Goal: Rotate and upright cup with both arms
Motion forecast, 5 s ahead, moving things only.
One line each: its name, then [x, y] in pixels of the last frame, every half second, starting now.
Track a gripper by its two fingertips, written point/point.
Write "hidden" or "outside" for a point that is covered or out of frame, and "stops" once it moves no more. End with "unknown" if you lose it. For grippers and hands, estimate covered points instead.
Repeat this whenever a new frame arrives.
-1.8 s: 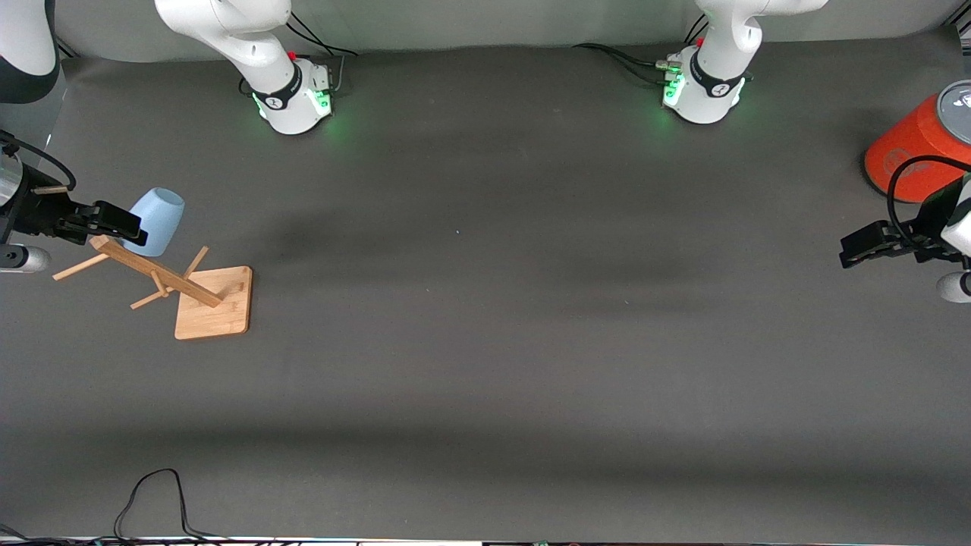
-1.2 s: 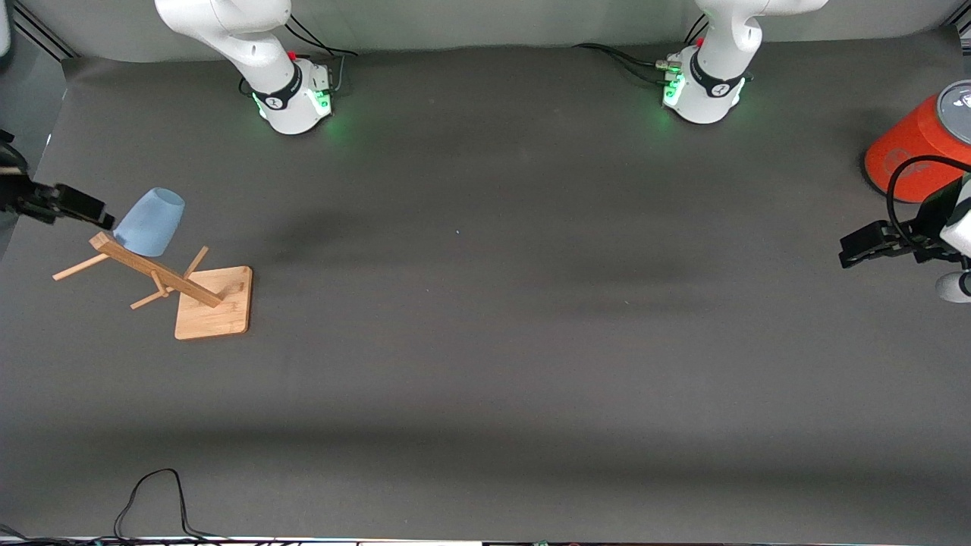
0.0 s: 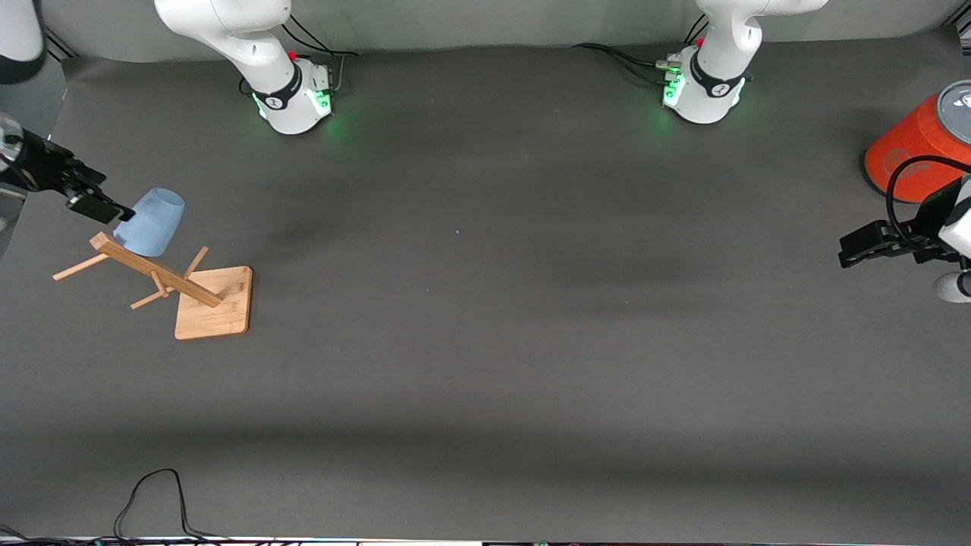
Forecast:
light blue cup: [150, 221] [150, 221] [152, 219] [168, 203] [183, 186] [222, 178] [327, 192] [432, 206] [510, 222] [532, 236] [535, 241]
robot's right gripper: [105, 183]/[131, 217] [134, 203]/[158, 235] [144, 209]/[166, 237] [146, 210]/[165, 236] [156, 195]/[178, 221] [211, 160]/[232, 189] [328, 140]/[342, 175] [450, 182]/[456, 219] [512, 210]/[512, 243] [529, 225]/[528, 253] [531, 227]/[530, 260]

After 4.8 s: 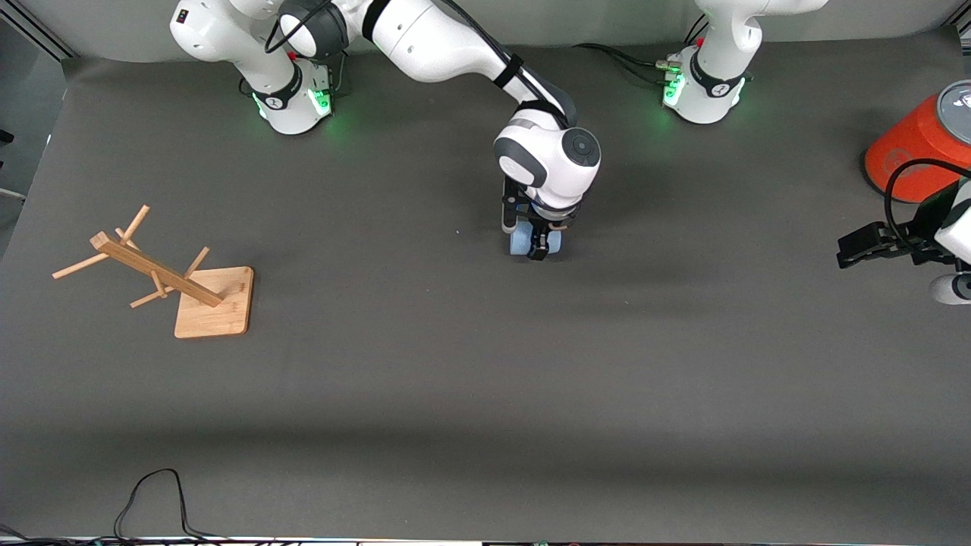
light blue cup: [534, 240] [536, 246] [536, 255] [536, 264] stops
robot's left gripper: [843, 262]/[912, 258] [841, 262]/[909, 259] [834, 262]/[902, 259] [815, 259]/[883, 259] [709, 250]/[774, 241] [563, 242]/[613, 223] [504, 254]/[543, 238] [480, 267]/[520, 263] [496, 270]/[529, 274] [514, 268]/[539, 276] [542, 272]/[546, 273]
robot's right gripper: [531, 228]/[530, 256] [534, 229]/[533, 263] [528, 200]/[527, 239] [434, 172]/[446, 221] [283, 184]/[314, 231] [146, 199]/[187, 230] [84, 234]/[136, 242] [70, 253]/[127, 251] stops

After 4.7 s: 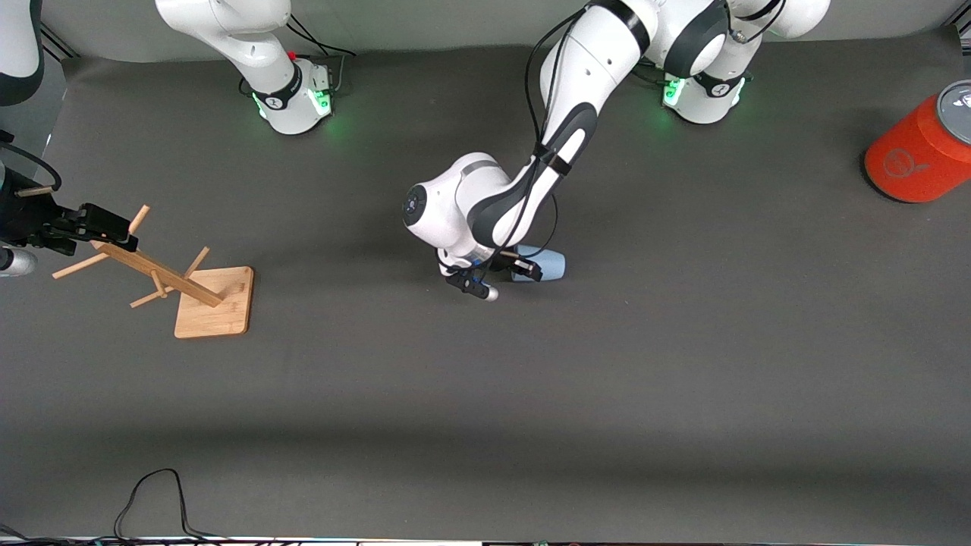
light blue cup: [539, 265] [539, 265] hidden hidden hidden [551, 309] stops
robot's left gripper: [527, 272]/[539, 277] [544, 271]/[547, 271] [582, 271]/[585, 271] [609, 272]/[613, 272] [579, 303]/[582, 302] [569, 313]/[572, 312] [565, 314]/[568, 313] [559, 318]/[573, 315] [574, 320]/[618, 304] [636, 318]/[690, 304] [753, 295]/[817, 286]

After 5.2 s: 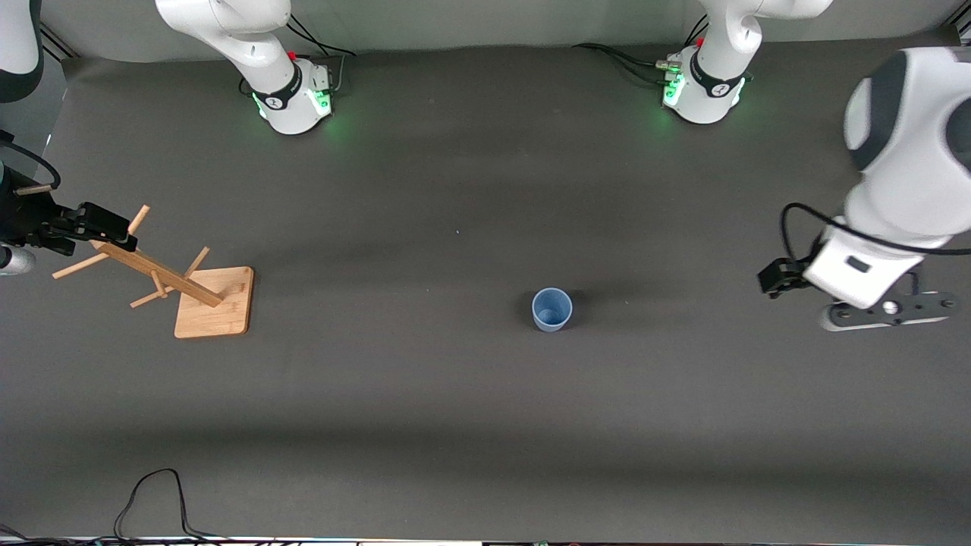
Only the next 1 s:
robot's left gripper: [774, 292]/[839, 284] [850, 262]/[922, 260] [880, 255]/[952, 257]

